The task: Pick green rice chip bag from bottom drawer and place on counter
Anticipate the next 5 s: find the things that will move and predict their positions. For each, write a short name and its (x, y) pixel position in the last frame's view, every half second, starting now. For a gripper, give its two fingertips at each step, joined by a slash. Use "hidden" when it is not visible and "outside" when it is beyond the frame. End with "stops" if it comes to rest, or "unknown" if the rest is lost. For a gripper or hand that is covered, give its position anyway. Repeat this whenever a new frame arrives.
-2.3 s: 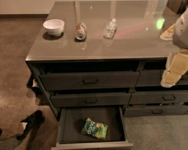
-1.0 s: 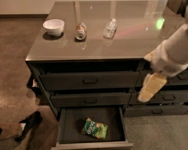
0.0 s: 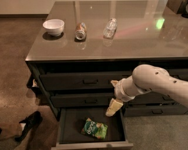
robot gripper: (111, 81)/(108, 115) (109, 88)/(107, 120) (106, 94)/(106, 125) (99, 105)/(99, 135) (91, 111)/(92, 139) (88, 117)/(88, 143) (86, 119)/(86, 144) (89, 116)/(89, 141) (92, 114)/(91, 138) (94, 113)/(93, 137) (96, 113)/(95, 135)

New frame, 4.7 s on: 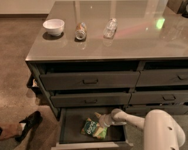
green rice chip bag: (95, 129) (94, 129) (94, 128) (94, 128) (98, 126) (103, 124) (109, 122) (113, 126) (119, 126) (125, 114) (129, 105)
robot gripper: (95, 113)/(94, 136) (96, 115)/(95, 135) (96, 119)/(95, 133) (96, 120)/(95, 133) (100, 120)/(98, 131) (105, 119)/(103, 129) (110, 117)/(108, 127) (114, 119)/(112, 132) (120, 118)/(119, 132) (125, 104)/(124, 120) (128, 94)/(127, 111)

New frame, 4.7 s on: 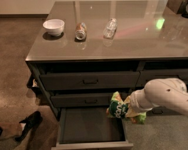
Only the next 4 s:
green rice chip bag: (126, 110) (130, 102) (134, 94) (137, 87) (138, 66) (131, 43) (111, 28) (109, 31) (114, 33)
robot gripper: (126, 100)/(125, 116) (129, 91)/(128, 108) (133, 83)/(132, 101) (137, 76)/(136, 94) (138, 54)/(136, 74) (131, 30)/(129, 51) (110, 16)/(110, 37) (107, 19)/(108, 37) (113, 21)/(113, 38)

